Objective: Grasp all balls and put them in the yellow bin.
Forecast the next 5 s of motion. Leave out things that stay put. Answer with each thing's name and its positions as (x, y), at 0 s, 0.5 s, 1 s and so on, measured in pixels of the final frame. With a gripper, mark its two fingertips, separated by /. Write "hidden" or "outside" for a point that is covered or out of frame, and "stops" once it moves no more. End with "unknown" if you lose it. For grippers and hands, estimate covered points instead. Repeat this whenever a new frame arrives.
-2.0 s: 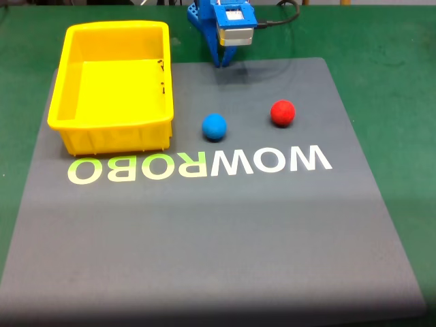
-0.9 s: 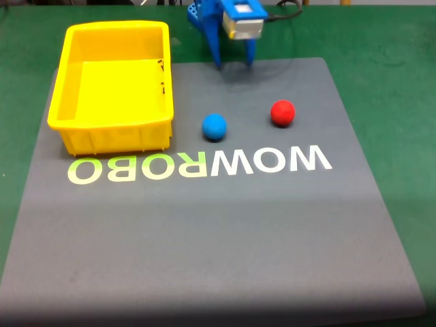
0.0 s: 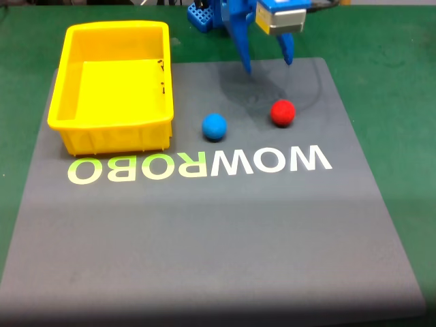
red ball: (283, 112) (283, 112) (283, 112) (283, 112) (282, 112) (279, 113) (275, 113) (268, 74) (188, 42) (112, 20) (108, 35)
blue robot gripper: (249, 73)/(290, 64) (249, 95)/(287, 87) (249, 112)/(285, 104) (258, 121)/(295, 112) (262, 127)/(298, 118) (264, 127)/(291, 121) (266, 127)/(285, 124) (258, 90)/(280, 87) (175, 54)/(198, 58) (99, 30)/(120, 39) (91, 28)/(117, 39)

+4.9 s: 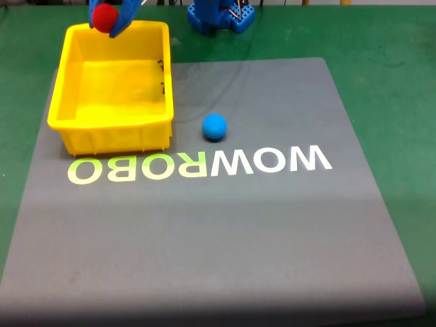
red ball: (104, 18) (124, 106) (126, 105) stops
blue ball: (214, 127) (214, 127) (214, 127) (214, 127) (214, 127) (214, 127) (214, 127) (209, 127) (216, 122) (214, 85) (166, 20)
blue robot gripper: (91, 28)/(112, 37) (91, 27)/(139, 46) (118, 31)/(171, 46) (142, 46)/(197, 57) (163, 78)/(214, 84) (183, 110)/(231, 111) (196, 136)/(241, 133) (196, 143)/(226, 141) (206, 139)/(226, 138) (202, 100)/(226, 101) (151, 30)/(178, 37)

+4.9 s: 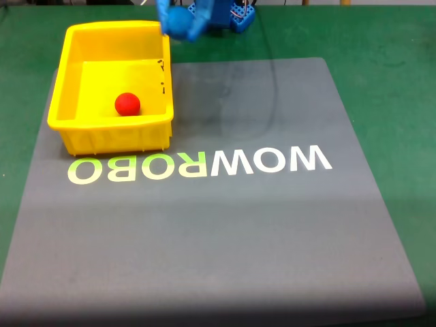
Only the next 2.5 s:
blue ball: (178, 22) (115, 8) (102, 37) (107, 73) (92, 78) (89, 88)
blue robot gripper: (164, 34)/(191, 40) (100, 14)/(125, 24) (82, 2)/(119, 18) (150, 20)/(183, 31) (219, 54)/(228, 54) (215, 67)/(222, 67)

